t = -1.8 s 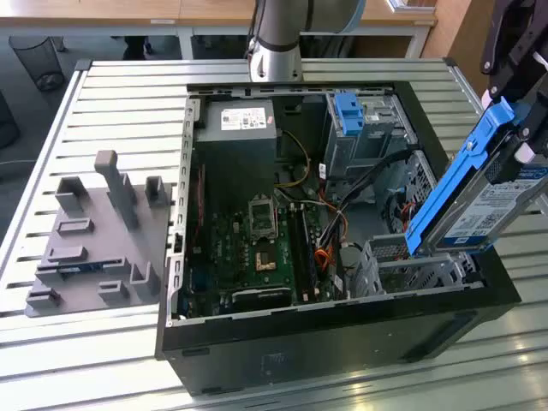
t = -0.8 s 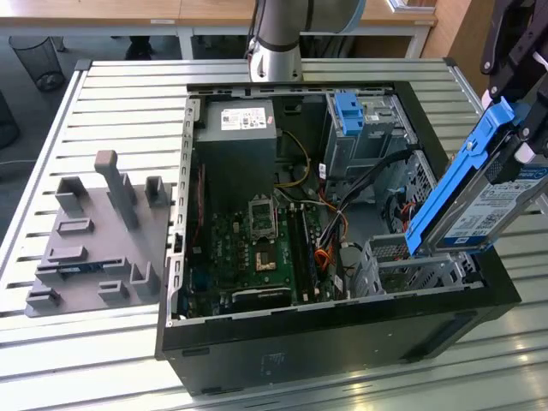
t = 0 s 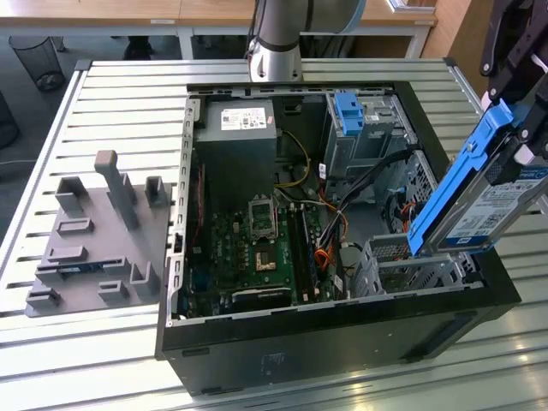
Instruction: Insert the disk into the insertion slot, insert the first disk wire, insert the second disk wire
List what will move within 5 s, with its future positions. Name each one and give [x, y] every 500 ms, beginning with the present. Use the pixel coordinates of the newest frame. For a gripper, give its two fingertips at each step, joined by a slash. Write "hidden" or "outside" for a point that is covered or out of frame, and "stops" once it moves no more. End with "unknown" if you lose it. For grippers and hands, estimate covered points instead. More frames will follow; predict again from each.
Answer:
hard disk in blue caddy: [490, 184] [483, 186] [476, 188] [469, 190] [462, 192] [456, 191] [451, 193] [447, 195] [445, 196] stops
black two-finger gripper: [499, 182]/[489, 164] [490, 185]/[481, 166] [482, 188]/[473, 169] [473, 191]/[465, 172] [464, 192]/[458, 174] [458, 191]/[451, 172] [451, 193]/[444, 175] [445, 195]/[439, 177] [442, 196]/[436, 177] stops

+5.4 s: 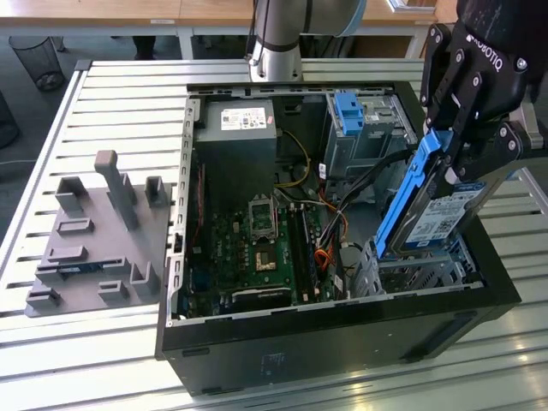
hard disk in blue caddy: [440, 198] [438, 198] [437, 199] [436, 200] [434, 203] [433, 206] [431, 209] [429, 213] [428, 217] [426, 221] [424, 224]
black two-finger gripper: [437, 197]/[431, 179] [435, 198]/[429, 180] [433, 198]/[427, 180] [432, 199]/[426, 182] [430, 203]/[425, 185] [429, 205]/[424, 188] [428, 209]/[423, 191] [426, 212]/[421, 195] [424, 216]/[419, 199] [421, 220]/[417, 203] [419, 223]/[414, 207]

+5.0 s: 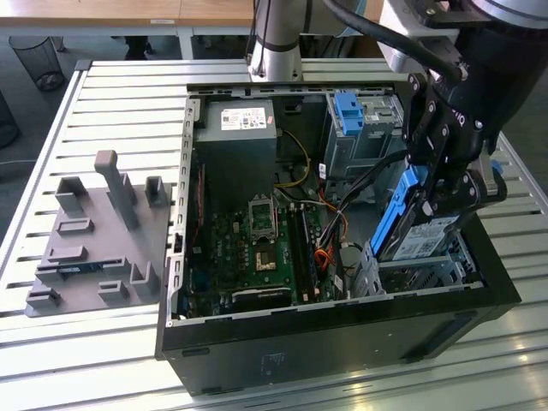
hard disk in blue caddy: [424, 224] [422, 228] [420, 231] [418, 235] [416, 239] [414, 243] [412, 247] [410, 250] [408, 253] [402, 263] [393, 278]
black two-finger gripper: [419, 223]/[414, 207] [417, 227]/[412, 210] [414, 230]/[410, 214] [412, 234]/[408, 217] [409, 238]/[406, 222] [407, 242]/[403, 226] [405, 246]/[401, 230] [403, 249]/[399, 233] [401, 253]/[397, 236] [399, 257]/[395, 238] [398, 259]/[394, 238]

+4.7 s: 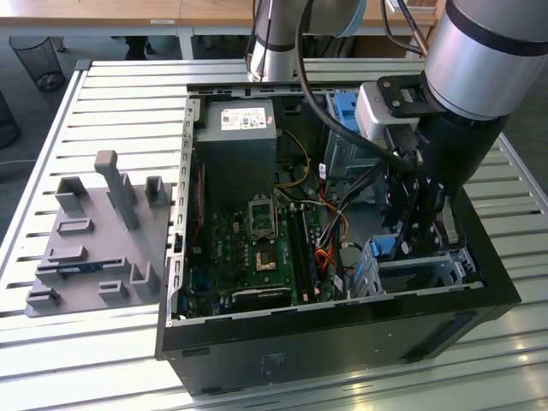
black two-finger gripper: [399, 259]/[395, 237] [397, 259]/[394, 238] [395, 255]/[392, 238] [393, 249]/[390, 236] [394, 247]/[391, 235] [394, 246]/[392, 233] [395, 244]/[392, 232] [396, 242]/[393, 230] [397, 241]/[394, 229] [399, 241]/[396, 229] [402, 241]/[399, 229]

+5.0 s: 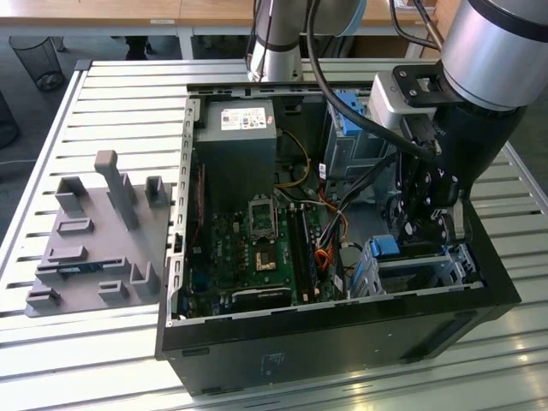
black two-finger gripper: [402, 241]/[399, 229] [405, 235]/[402, 223] [408, 230]/[404, 218] [413, 227]/[409, 215] [423, 226]/[418, 214] [426, 224]/[421, 212] [428, 222]/[423, 210] [426, 220]/[421, 208] stops

